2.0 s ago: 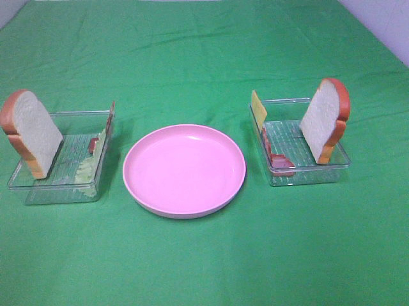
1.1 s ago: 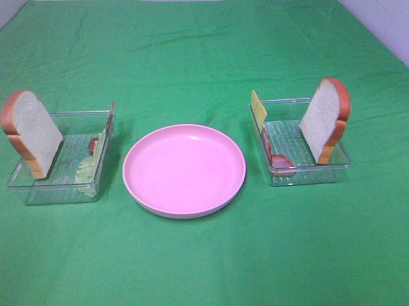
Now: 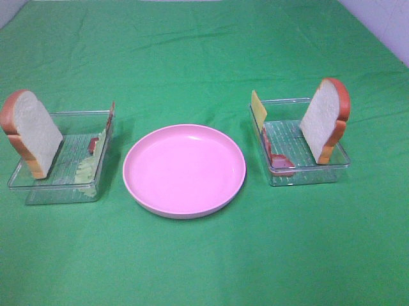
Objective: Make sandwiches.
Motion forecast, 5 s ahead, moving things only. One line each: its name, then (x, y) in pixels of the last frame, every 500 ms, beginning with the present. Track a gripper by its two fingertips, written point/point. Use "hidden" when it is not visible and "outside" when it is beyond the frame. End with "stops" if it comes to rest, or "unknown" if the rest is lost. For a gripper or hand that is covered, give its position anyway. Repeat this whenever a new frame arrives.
bread slice: (31, 133) (31, 133) (31, 133) (31, 133) (32, 133) (42, 127) (92, 104) (143, 81) (188, 93) (210, 138) (206, 153)
left gripper: outside outside outside (6, 117)/(32, 120) (12, 118)/(33, 117) (17, 111)/(36, 110) (65, 90)/(82, 86) (112, 69)/(128, 61) (159, 81)/(173, 73) (186, 127)/(199, 121) (179, 133)/(197, 127)

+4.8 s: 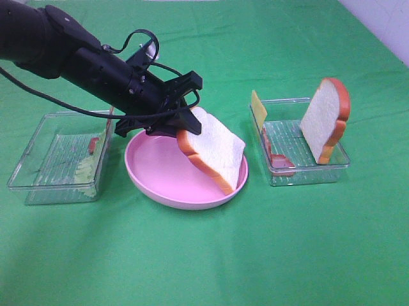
bread slice: (212, 149) (198, 160) (184, 170) (181, 173) stops
lettuce leaf: (90, 164) (90, 164) (90, 164) (90, 164) (90, 164) (90, 164) (91, 164) (99, 152) (142, 116) (178, 131) (196, 156)
left gripper: (188, 138)/(199, 133) (166, 125)/(192, 119) (143, 112)/(185, 104) (80, 105)/(133, 106) (69, 131)/(119, 137) (82, 147)/(119, 152) (95, 152)/(115, 155) (108, 139)/(113, 141) (138, 101)/(143, 103) (173, 117)/(179, 118) (184, 142)/(190, 144)

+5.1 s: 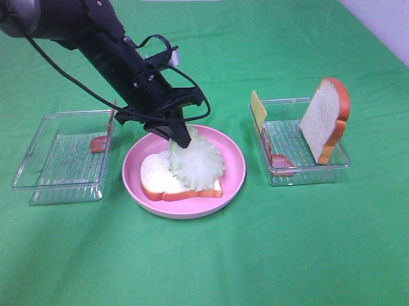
lettuce leaf: (196, 159) (186, 166) (182, 169) stops
bacon strip: (105, 129) (105, 129) (105, 129) (105, 129) (105, 129) (105, 129) (103, 131) (101, 125) (177, 103) (215, 135) (200, 145)
left gripper: (181, 146)/(187, 147) (166, 144)/(183, 145) (150, 111)/(190, 106) (130, 111)/(167, 111) (109, 112)/(145, 115) (95, 113)/(125, 118) (100, 113)/(111, 115) (101, 104)/(106, 105) (158, 82)/(164, 81) (199, 118)/(205, 118) (175, 132)/(181, 132)

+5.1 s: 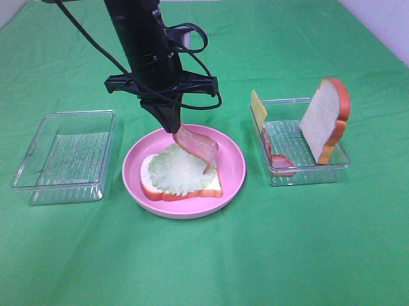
left gripper: (170, 133)/(176, 133) (162, 132)/(184, 132) (153, 132)/(192, 131) (132, 78)/(175, 78) (64, 13)/(96, 14) (0, 17)/(3, 19) outside outside outside outside outside
right gripper: outside outside outside outside outside outside outside outside outside (371, 98)/(373, 109) (311, 117)/(345, 120)

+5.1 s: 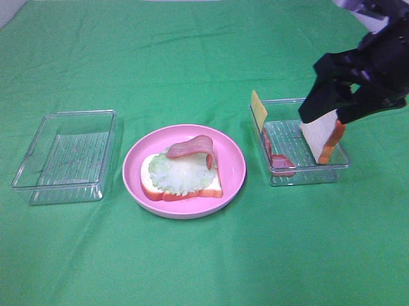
bacon strip: (277, 156) (277, 156) (277, 154) (278, 153) (274, 138) (236, 108) (176, 117) (156, 137) (175, 150) (181, 154) (181, 154)
right gripper: (303, 120)/(341, 121) (260, 117)/(293, 116) (261, 124)/(284, 123) (265, 131)/(278, 132) (266, 124)/(272, 125) (232, 89)/(237, 92) (173, 97)/(177, 101) (154, 120)/(165, 123) (175, 137)/(202, 138) (184, 123)/(217, 127) (224, 94)/(259, 94)

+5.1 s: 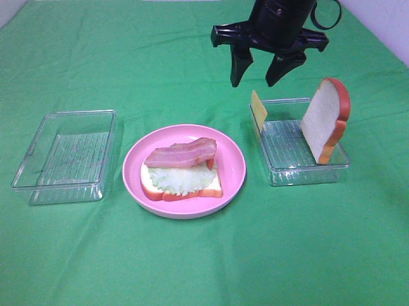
bacon strip: (191, 152) (191, 152) (191, 152) (191, 152) (191, 152) (191, 152) (191, 152) (191, 152) (191, 153) (196, 154) (202, 155)
bacon strip: (181, 154) (181, 154) (181, 154) (181, 154) (181, 154) (181, 154) (181, 154) (181, 155) (181, 155) (185, 156) (190, 156)
yellow cheese slice: (258, 111) (258, 111) (258, 111) (258, 112) (258, 109) (243, 99) (221, 106) (201, 128) (182, 151) (184, 159) (193, 162)
right gripper: (235, 86)/(270, 85) (246, 98)/(278, 98) (243, 106)/(271, 105) (248, 110)/(263, 109) (255, 107)/(260, 107) (243, 92)/(248, 92) (223, 96)/(228, 96) (207, 120)/(212, 120) (191, 144)/(196, 145) (185, 150)/(203, 151) (183, 150)/(217, 152)

